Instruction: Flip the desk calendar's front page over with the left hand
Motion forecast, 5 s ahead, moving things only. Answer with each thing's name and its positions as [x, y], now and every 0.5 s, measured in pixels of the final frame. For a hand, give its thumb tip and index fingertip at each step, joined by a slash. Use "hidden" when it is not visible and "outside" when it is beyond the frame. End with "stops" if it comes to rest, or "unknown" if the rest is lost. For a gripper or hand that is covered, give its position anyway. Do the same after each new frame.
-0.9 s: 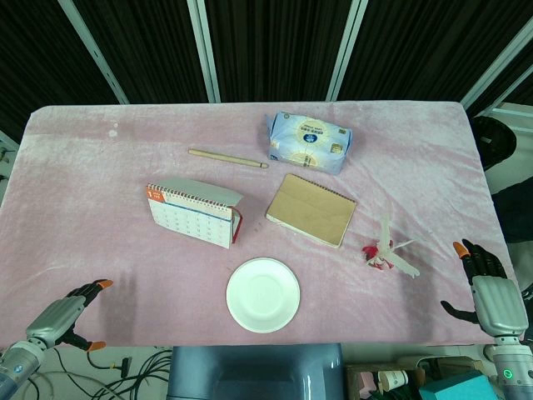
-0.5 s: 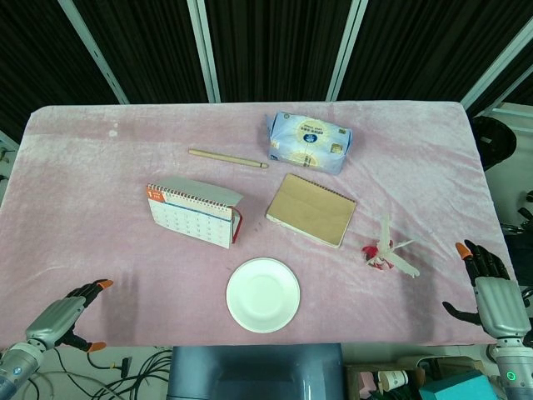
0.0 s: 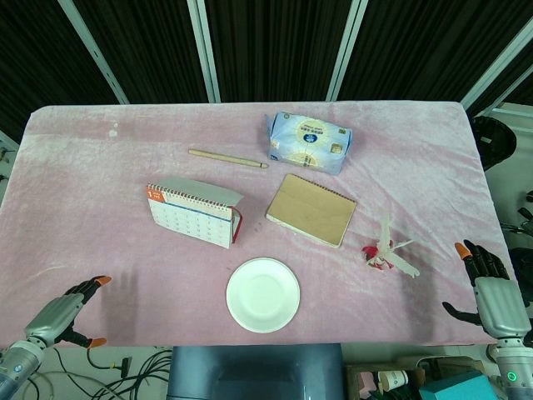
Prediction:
left robot hand: [106, 341]/[111, 278] [115, 314]/[112, 254] [136, 284]/[121, 233] [153, 267]/[134, 221] [166, 265]/[148, 221] [176, 267]/[157, 222] [179, 270]/[159, 224] [178, 272]/[159, 226] [178, 276]/[164, 233] [178, 277]/[167, 237] [183, 266]/[179, 233]

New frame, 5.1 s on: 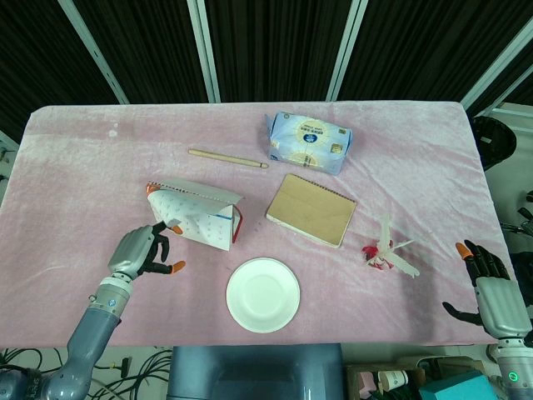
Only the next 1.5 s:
left robot hand: [184, 263]/[182, 233] [186, 232]/[189, 192] [181, 222]/[190, 169] [171, 225]/[179, 168]

